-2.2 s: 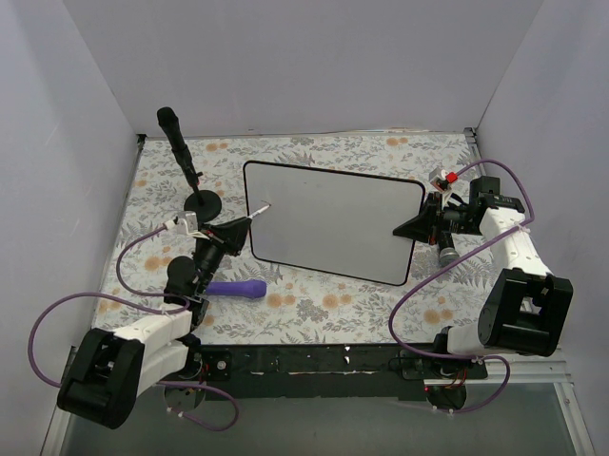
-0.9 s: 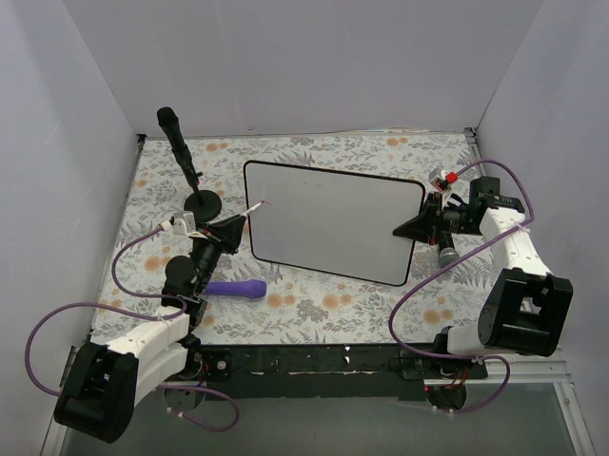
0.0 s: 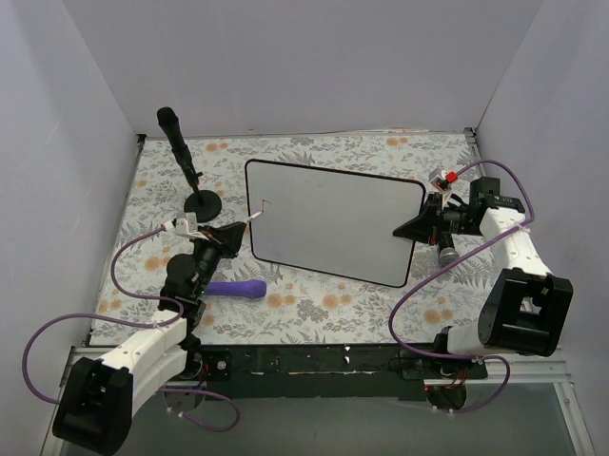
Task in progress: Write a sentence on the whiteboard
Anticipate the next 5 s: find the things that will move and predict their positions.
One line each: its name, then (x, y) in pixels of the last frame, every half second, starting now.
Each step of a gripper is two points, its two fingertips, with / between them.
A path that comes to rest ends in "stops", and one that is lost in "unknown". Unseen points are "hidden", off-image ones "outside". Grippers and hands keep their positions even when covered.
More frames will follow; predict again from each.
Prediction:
white marker with red ink: (248, 219) (249, 231) (249, 222) (248, 219) (250, 220) (255, 222) (252, 222) (253, 228) (257, 230) (261, 229) (261, 223)
robot's left gripper: (241, 222)/(243, 222) (243, 232)/(245, 232) (241, 225)/(243, 224) (240, 220)/(242, 220) (244, 221)/(246, 221) (248, 223)/(249, 223) (244, 223)/(246, 224) (246, 229)/(247, 229) (250, 232)/(252, 232) (257, 232)/(258, 232) (254, 223)/(256, 223)

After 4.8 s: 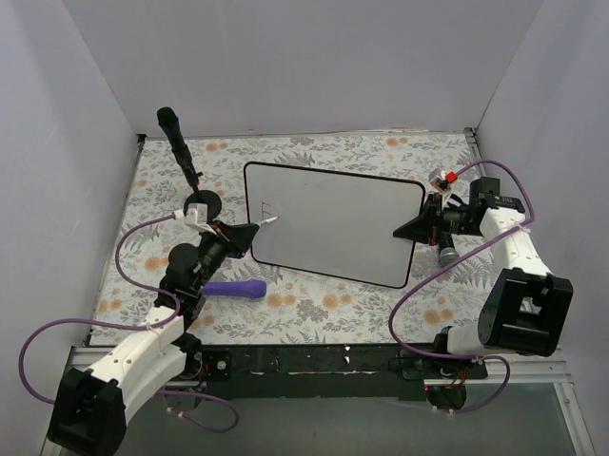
white marker with red ink: (262, 223) (261, 222) (262, 220) (260, 220) (259, 223) (262, 224) (264, 219) (264, 220) (267, 225) (268, 220) (268, 211)
robot's left gripper: (255, 224)/(256, 224) (255, 223)/(257, 223) (255, 221)/(257, 221) (252, 220)/(254, 220) (251, 224)/(253, 224) (255, 225)/(257, 225) (257, 219)/(259, 219) (257, 221)/(259, 221) (262, 226)/(263, 226) (262, 221)/(263, 221) (261, 212)/(262, 212)

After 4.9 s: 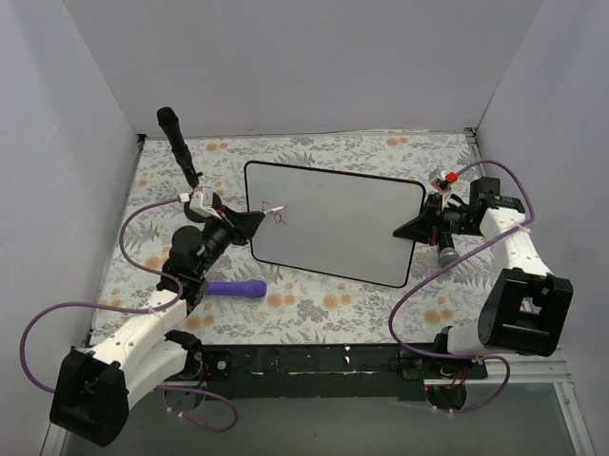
white marker with red ink: (268, 211) (267, 213) (266, 217) (269, 220) (268, 225) (269, 223) (269, 223) (271, 228) (274, 231) (274, 227) (273, 223)
robot's left gripper: (261, 212)/(262, 212) (260, 213)/(262, 213) (259, 217)/(261, 217) (262, 219)/(263, 219) (262, 224)/(264, 224) (263, 223)/(265, 224) (262, 223)/(264, 223) (263, 228)/(265, 228) (267, 232)/(269, 232) (268, 227)/(269, 227) (266, 223)/(268, 224)

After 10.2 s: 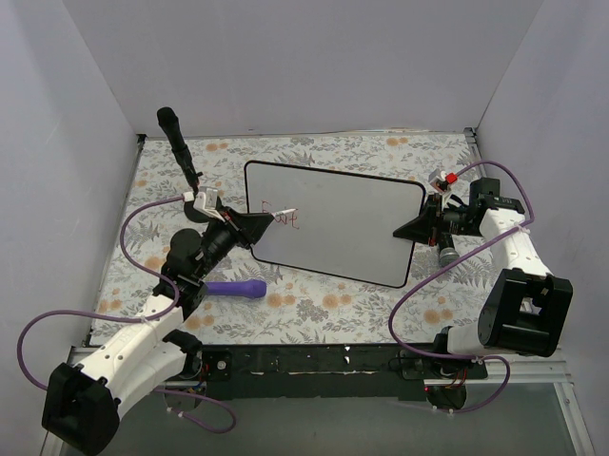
white marker with red ink: (277, 214) (276, 214) (278, 214) (282, 213) (283, 215) (281, 223) (281, 230) (282, 223) stops
robot's left gripper: (270, 214)/(271, 214) (269, 215)/(271, 215) (273, 217)/(274, 217) (275, 214)/(276, 214) (275, 214)/(277, 215) (274, 222)/(276, 222) (275, 231)/(277, 231) (275, 225)/(276, 225) (275, 215)/(276, 215) stops

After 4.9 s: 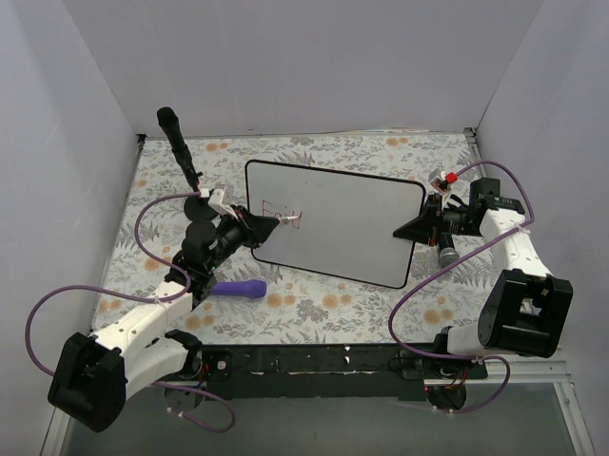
white marker with red ink: (282, 219) (281, 230) (280, 231) (282, 228) (285, 224) (287, 226) (287, 229) (283, 220) (277, 221) (281, 232) (287, 236)
robot's left gripper: (275, 218)/(276, 218) (274, 229)/(276, 229) (274, 230)/(275, 230) (275, 227)/(276, 227) (278, 223)/(279, 223) (279, 224)/(281, 224) (280, 228)/(281, 228) (271, 207)/(273, 207) (270, 221)/(271, 221) (274, 232)/(276, 232) (280, 236)/(281, 236)

